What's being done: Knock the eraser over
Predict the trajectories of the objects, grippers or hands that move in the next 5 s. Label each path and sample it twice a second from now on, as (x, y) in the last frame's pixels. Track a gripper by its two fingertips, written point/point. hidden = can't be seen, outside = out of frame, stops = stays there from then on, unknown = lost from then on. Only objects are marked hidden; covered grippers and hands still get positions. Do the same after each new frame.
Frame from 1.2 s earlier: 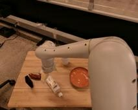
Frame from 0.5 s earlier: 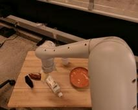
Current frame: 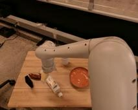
robot's right gripper: (56, 74)/(45, 85) (56, 74)/(45, 85) (56, 74)/(45, 85) (53, 72)/(42, 84) (50, 69)/(40, 81) (47, 68)/(37, 80) (44, 68)/(35, 81) (42, 70)/(31, 82) (42, 71)/(30, 82) (42, 70)/(30, 82) (44, 69)/(32, 80)

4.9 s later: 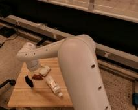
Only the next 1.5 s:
black eraser: (29, 82) (28, 82) (24, 85) (21, 88)
robot's right gripper: (43, 70)/(31, 81) (43, 70)/(31, 81) (38, 73)/(26, 85) (35, 74)/(25, 87)

